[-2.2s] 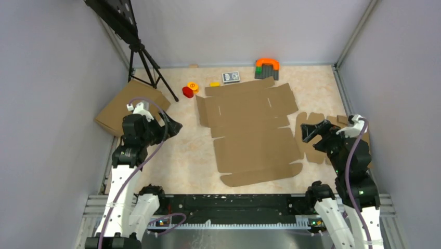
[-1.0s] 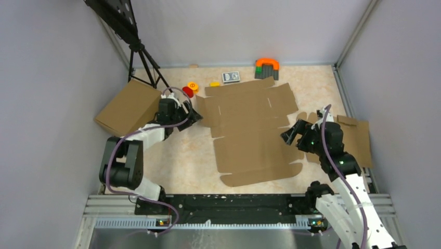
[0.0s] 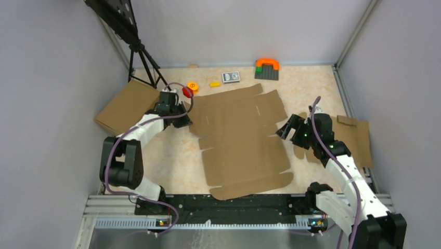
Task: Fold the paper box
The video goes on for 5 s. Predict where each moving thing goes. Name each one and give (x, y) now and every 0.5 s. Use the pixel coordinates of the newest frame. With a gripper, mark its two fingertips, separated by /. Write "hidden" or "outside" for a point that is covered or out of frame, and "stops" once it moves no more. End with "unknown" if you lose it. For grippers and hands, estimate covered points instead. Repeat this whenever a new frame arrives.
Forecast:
large die-cut cardboard box blank: (240, 140) (235, 141) (232, 141) (231, 140) (232, 137) (235, 136) (236, 136) (237, 135) (238, 135) (236, 136) (233, 133)
robot's left gripper: (192, 123)/(192, 123) (182, 128)/(189, 125) (183, 137)/(186, 135) (184, 134)/(184, 134) (188, 126)/(188, 126) (195, 121)/(197, 120) (185, 139)/(201, 133) (197, 162)/(206, 159) (204, 152)/(204, 152) (202, 135)/(202, 135) (196, 132)/(196, 132)
robot's right gripper: (277, 132)/(292, 138) (275, 141)/(290, 147) (273, 147)/(285, 151) (274, 154)/(275, 154) (271, 155)/(275, 156) (268, 158)/(272, 159) (271, 157)/(271, 157) (270, 157)/(270, 157) (268, 159)/(268, 159) (251, 169)/(252, 169) (229, 159)/(239, 156)

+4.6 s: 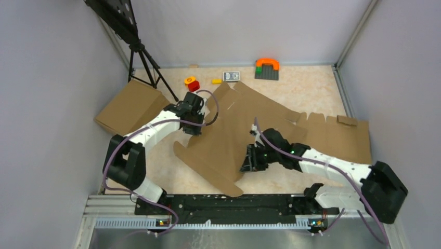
large die-cut cardboard box blank: (235, 136) (233, 133) (233, 132) (233, 132) (232, 130) (235, 125) (233, 123) (228, 128) stops
robot's left gripper: (198, 135)/(198, 135) (195, 133)/(195, 133) (193, 133)/(193, 133) (195, 133)/(195, 133) (194, 133)/(194, 133) (196, 122)/(196, 122) (195, 107)/(195, 107) stops
robot's right gripper: (240, 171)/(244, 170) (241, 147)/(253, 145) (277, 136)/(292, 145) (279, 142)/(291, 151) (279, 144)/(279, 144) (273, 147)/(273, 147) (268, 154)/(268, 154) (260, 164)/(263, 165) (262, 157)/(273, 160) (253, 155)/(266, 164) (249, 154)/(256, 170)

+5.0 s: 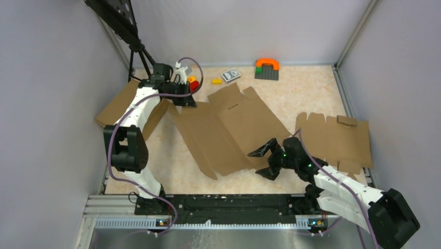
large die-cut cardboard box blank: (229, 131) (229, 131) (230, 129) (227, 132) (220, 140) (220, 141) (220, 142) (220, 142) (218, 141) (215, 140) (214, 140)
robot's left gripper: (196, 106)/(196, 106) (196, 105)/(196, 105) (196, 106)/(196, 106) (195, 107)/(196, 107) (192, 111)/(198, 111) (181, 116)/(194, 110) (186, 121)/(195, 115) (202, 119)/(206, 116) (207, 124)/(212, 121) (207, 128)/(211, 127) (208, 130)/(211, 129)
robot's right gripper: (249, 155)/(256, 171) (245, 155)/(251, 171) (247, 153)/(249, 156) (247, 154)/(247, 154) (247, 154)/(247, 155) (248, 155)/(248, 155) (249, 156)/(249, 156) (248, 156)/(248, 156) (244, 153)/(245, 154) (234, 149)/(240, 153) (230, 146)/(238, 150)

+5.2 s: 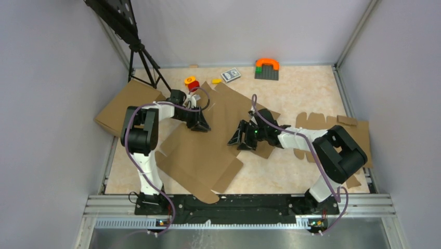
robot's left gripper: (208, 130)/(211, 129) (208, 130)/(211, 129) (207, 120)/(209, 119) (185, 108)/(185, 108) (188, 115)/(188, 115) (200, 125)/(200, 125) (189, 120)/(189, 120) (173, 117)/(173, 117) (164, 114)/(164, 114) (161, 113)/(161, 113) (186, 116)/(186, 116)
robot's right gripper: (229, 143)/(237, 148) (226, 143)/(235, 147) (227, 144)/(234, 147) (230, 146)/(233, 147) (232, 148)/(232, 148) stops

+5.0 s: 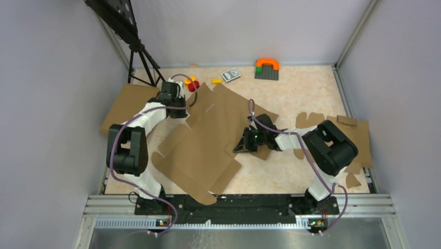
large die-cut cardboard box blank: (211, 141) (211, 141) (212, 140) (212, 140) (214, 139) (220, 138) (225, 141) (227, 142) stops
robot's left gripper: (185, 116)/(185, 116) (196, 124)/(196, 124) (200, 127)/(200, 127) (200, 127)/(200, 127) (203, 126)/(203, 126) (209, 125)/(209, 125) (222, 121)/(222, 121) (222, 121)/(224, 122) (195, 116)/(212, 118) (162, 146)/(178, 137) (166, 152)/(179, 141)
robot's right gripper: (234, 151)/(234, 151) (234, 151)/(234, 151) (235, 151)/(235, 151) (237, 152)/(237, 152) (237, 153)/(237, 153) (236, 151)/(236, 151) (228, 156)/(228, 156) (235, 147)/(235, 147) (259, 138)/(264, 139) (262, 140)/(273, 142) (262, 148)/(266, 149)

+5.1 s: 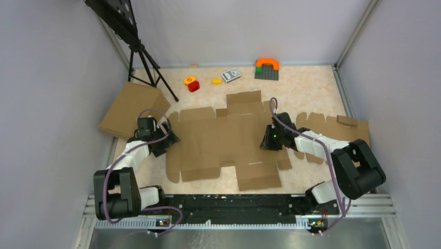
large die-cut cardboard box blank: (228, 142) (230, 140) (232, 137) (232, 136) (229, 135) (229, 136) (228, 136) (226, 134) (223, 130) stops
robot's left gripper: (168, 150)/(180, 140) (182, 145)/(187, 140) (186, 144)/(189, 141) (188, 137)/(189, 137) (188, 129)/(188, 129) (188, 129)/(188, 129) (190, 127)/(190, 127) (191, 127)/(191, 127) (186, 124)/(186, 124) stops
robot's right gripper: (261, 147)/(264, 147) (260, 144)/(263, 145) (260, 144)/(263, 145) (260, 144)/(263, 145) (254, 148)/(257, 149) (266, 137)/(277, 140) (276, 140)/(288, 146) (271, 139)/(278, 143) (275, 145)/(287, 151) (271, 161)/(282, 169) (267, 150)/(272, 155)

